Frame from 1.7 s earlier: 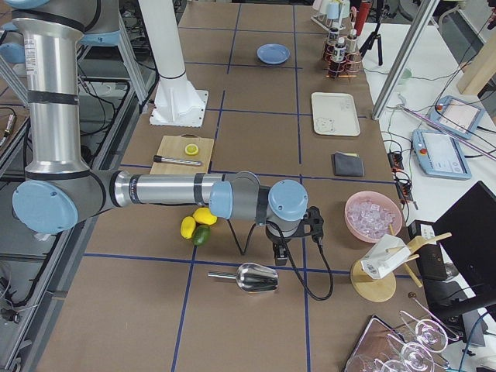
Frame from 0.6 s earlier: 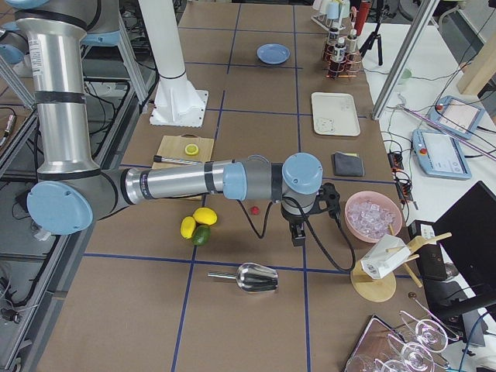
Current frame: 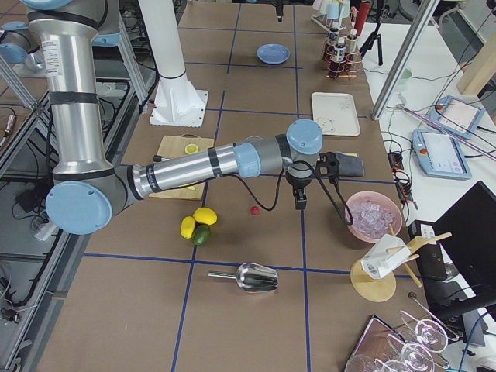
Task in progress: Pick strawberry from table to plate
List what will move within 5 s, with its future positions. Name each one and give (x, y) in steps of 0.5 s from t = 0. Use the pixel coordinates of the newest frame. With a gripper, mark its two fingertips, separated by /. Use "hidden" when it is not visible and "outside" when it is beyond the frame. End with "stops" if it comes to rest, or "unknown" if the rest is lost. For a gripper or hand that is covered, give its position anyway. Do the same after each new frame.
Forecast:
blue plate: (273, 53) (273, 53) (273, 53) (273, 53) (275, 52) (279, 57) (285, 70) (275, 86) (266, 102) (261, 110) (261, 110)
robot's left gripper: (281, 14)/(279, 19) (273, 35)/(272, 41) (270, 43)/(269, 48) (269, 47)/(269, 48) (269, 44)/(269, 44) (283, 42)/(283, 42) (274, 66)/(275, 67) (260, 90)/(261, 90) (254, 94)/(256, 96) (266, 73)/(270, 79) (270, 67)/(275, 72)
robot's right gripper: (294, 182)/(297, 207) (296, 172)/(297, 195) (295, 171)/(296, 194) (294, 171)/(296, 194) (292, 175)/(293, 198) (282, 183)/(283, 206) (272, 183)/(273, 204) (266, 186)/(267, 207) (264, 186)/(265, 207) (259, 188)/(260, 206) (253, 196)/(253, 215)

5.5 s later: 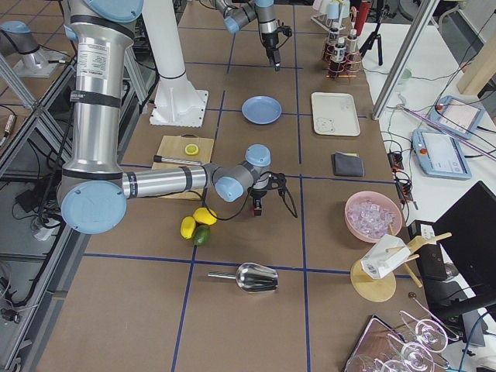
robot's left gripper: (270, 67)/(275, 72) (270, 67)/(275, 72) (270, 67)/(275, 72) (270, 67)/(275, 72) (270, 67)/(275, 71) (281, 54)/(285, 60) (284, 40)/(285, 49) (287, 26)/(284, 36) (289, 14)/(285, 24) stops
robot's right gripper: (256, 198)/(256, 214) (257, 200)/(258, 213) (256, 202)/(257, 215) (255, 204)/(255, 216) (256, 205)/(256, 211) (267, 174)/(268, 180) (276, 124)/(276, 130) (267, 103)/(266, 108) (263, 104)/(263, 108) (263, 107)/(263, 111) (262, 108)/(262, 114)

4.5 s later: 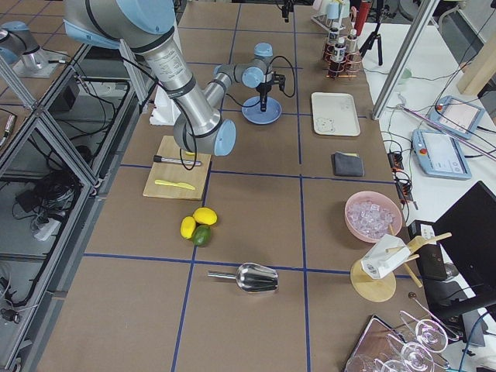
robot's left gripper: (289, 13)/(284, 23) (290, 14)/(285, 24) (291, 14)/(286, 24) (291, 6)/(286, 15) outside/(283, 4) outside/(279, 4) outside stops
robot's right gripper: (263, 107)/(263, 111) (262, 108)/(262, 114) (265, 99)/(265, 111) (272, 97)/(272, 110) (284, 118)/(287, 134) (282, 170)/(290, 191) (264, 214)/(273, 239) (265, 224)/(272, 251) (262, 236)/(264, 265) (263, 242)/(264, 271) (259, 245)/(259, 274)

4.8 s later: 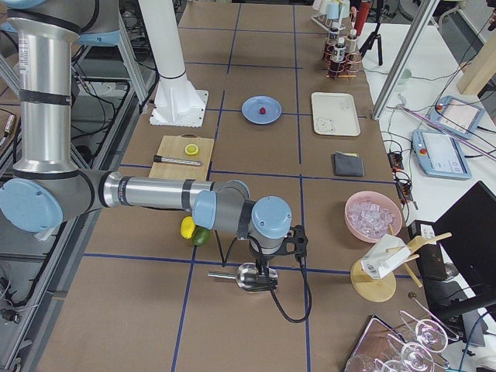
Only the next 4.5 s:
robot's right gripper: (261, 243)/(261, 273) (257, 245)/(256, 275) (257, 245)/(257, 275) (258, 245)/(257, 274) (259, 244)/(258, 274) (265, 243)/(264, 272) (276, 240)/(276, 269) (281, 249)/(283, 279) stops

